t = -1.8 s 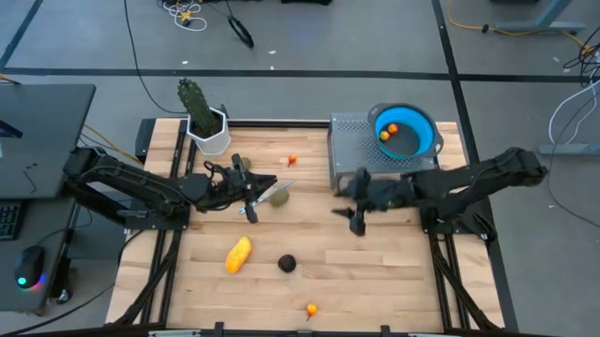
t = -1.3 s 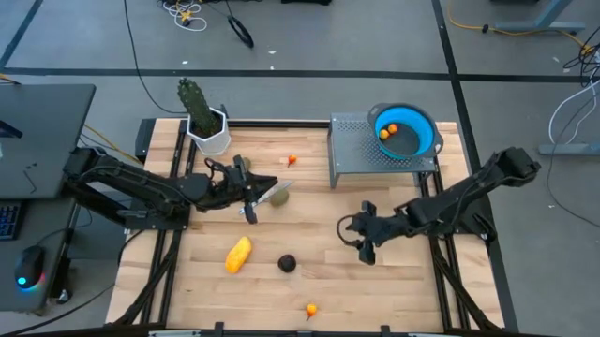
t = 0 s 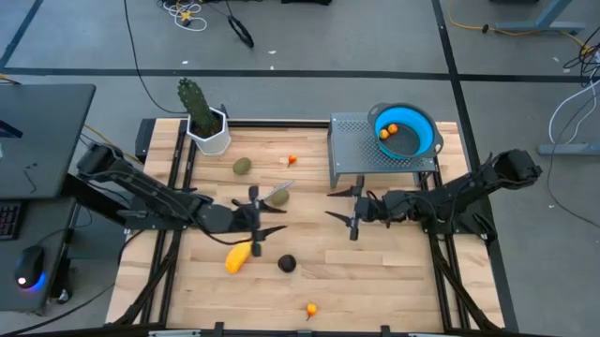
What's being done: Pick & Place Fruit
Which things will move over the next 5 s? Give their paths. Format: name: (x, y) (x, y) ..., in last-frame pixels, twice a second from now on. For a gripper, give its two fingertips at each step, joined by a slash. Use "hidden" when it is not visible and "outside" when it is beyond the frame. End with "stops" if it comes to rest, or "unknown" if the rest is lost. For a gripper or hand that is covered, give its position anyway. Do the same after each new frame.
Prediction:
dark round avocado: (287, 263) (287, 263) (292, 264) (292, 267) (291, 265) (291, 266) (291, 264) (292, 263) (300, 264) (318, 242) (327, 226)
robot's left gripper: (287, 213)/(288, 226) (283, 245)/(281, 258) (283, 255)/(282, 266) (285, 256)/(284, 268) (289, 253)/(290, 269) (298, 258)/(297, 281) (297, 254)/(297, 277) (296, 254)/(296, 272) (306, 256)/(306, 274) (327, 232)/(329, 248) (333, 219)/(336, 234)
robot's right gripper: (325, 211)/(327, 195) (325, 213)/(327, 197) (330, 235)/(330, 218) (333, 239)/(332, 223) (332, 237)/(332, 221) (332, 237)/(332, 221) (332, 237)/(332, 221) (332, 237)/(332, 221) (334, 247)/(332, 231) (338, 253)/(336, 233) (336, 243)/(336, 220)

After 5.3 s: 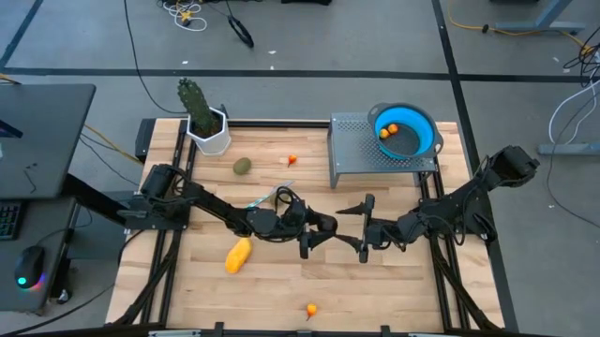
dark round avocado: (327, 225) (330, 223) (331, 223) (331, 222) (337, 217) (353, 203) (376, 175) (404, 132) (403, 125) (401, 119) (400, 121)
robot's left gripper: (333, 218)/(336, 232) (337, 215)/(340, 230) (336, 216)/(340, 231) (336, 216)/(340, 231) (337, 219)/(340, 237) (332, 204)/(334, 229) (314, 185)/(317, 213) stops
robot's right gripper: (333, 235)/(336, 213) (323, 233)/(325, 211) (321, 232)/(325, 210) (322, 229)/(325, 212) (324, 227)/(329, 210) (342, 206)/(353, 193) (364, 175)/(378, 164) (393, 130)/(410, 121) (397, 118)/(414, 109) (389, 116)/(405, 107) (381, 115)/(397, 105)

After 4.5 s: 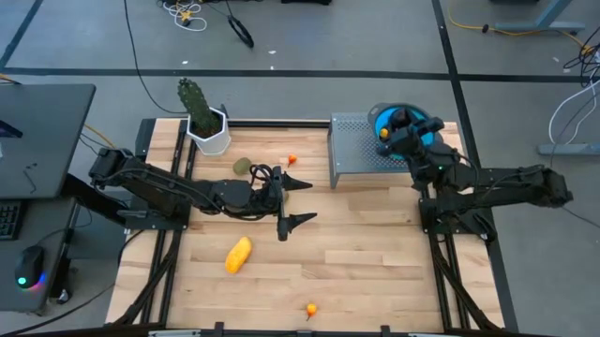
dark round avocado: (401, 119) (400, 121) (398, 123) (403, 125) (407, 136) (412, 139) stops
robot's left gripper: (312, 185)/(317, 214) (312, 186)/(317, 214) (311, 185)/(316, 213) (311, 185)/(316, 212) (311, 185)/(316, 213) (296, 171)/(309, 194) (279, 176)/(296, 193) (277, 176)/(292, 194) (274, 180)/(289, 197) (274, 184)/(288, 201) (274, 185)/(287, 203)
robot's right gripper: (389, 116)/(405, 107) (381, 115)/(397, 105) (385, 124)/(398, 114) (390, 126)/(403, 117) (387, 127)/(404, 116) (369, 166)/(370, 145) (364, 189)/(360, 164) (362, 204)/(355, 179) (356, 209)/(349, 184) (353, 213)/(346, 188) (353, 213)/(346, 187)

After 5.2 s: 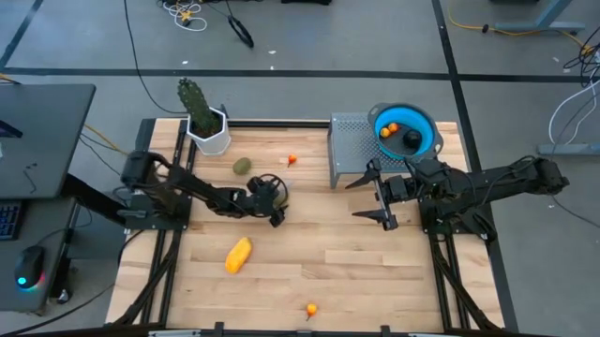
brown-green kiwi: (278, 198) (279, 198) (280, 197) (292, 195) (311, 197) (319, 197) (321, 197) (321, 198) (321, 199) (333, 186) (349, 170)
robot's left gripper: (276, 188)/(288, 206) (279, 189)/(288, 206) (289, 193)/(294, 204) (297, 181)/(302, 192) (316, 188)/(319, 199) (325, 186)/(326, 195) (325, 186)/(326, 196) (326, 188)/(327, 198) (325, 187)/(327, 198) (323, 188)/(326, 201) (315, 182)/(324, 201)
robot's right gripper: (352, 214)/(345, 188) (351, 212)/(345, 186) (348, 208)/(344, 182) (340, 210)/(337, 186) (340, 210)/(336, 185) (337, 209)/(334, 183) (325, 209)/(322, 182) (315, 207)/(313, 182) (317, 209)/(314, 193) (316, 205)/(314, 190) (327, 193)/(327, 177)

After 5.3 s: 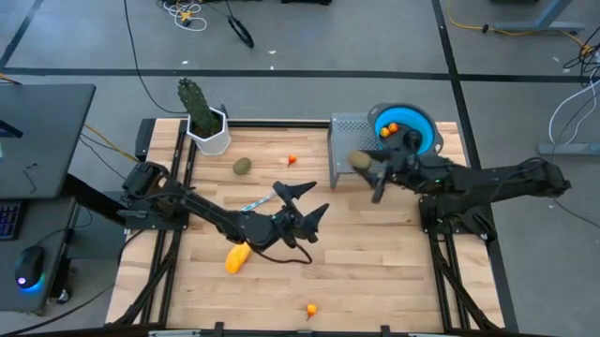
brown-green kiwi: (359, 159) (395, 138) (403, 138) (400, 141) (396, 141) stops
robot's left gripper: (317, 182)/(328, 203) (329, 182)/(334, 206) (326, 181)/(330, 205) (322, 177)/(326, 202) (311, 174)/(315, 201) (310, 173)/(315, 199) (308, 167)/(316, 192) (284, 140)/(299, 155) (288, 138)/(303, 153) (288, 149)/(302, 161) (284, 153)/(298, 163)
robot's right gripper: (353, 166)/(359, 152) (391, 138)/(404, 129) (402, 131)/(418, 123) (397, 132)/(419, 121) (370, 156)/(381, 137) (368, 164)/(376, 142) stops

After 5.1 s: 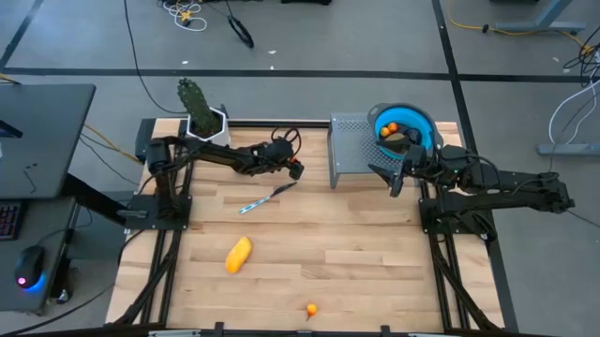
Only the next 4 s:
small orange-red fruit: (292, 159) (292, 159) hidden hidden hidden (322, 187) (324, 191) stops
robot's left gripper: (285, 154)/(299, 164) (284, 153)/(299, 163) (286, 155)/(297, 163) (288, 156)/(295, 161) (293, 161)/(298, 165) (314, 169)/(316, 175) (323, 186)/(325, 195) (326, 192)/(327, 201) (326, 184)/(328, 191)
robot's right gripper: (368, 164)/(376, 143) (368, 164)/(376, 143) (368, 164)/(376, 143) (368, 164)/(376, 143) (369, 161)/(377, 140) (367, 174)/(369, 152) (369, 194)/(363, 169) (345, 211)/(340, 185) (328, 209)/(331, 184)

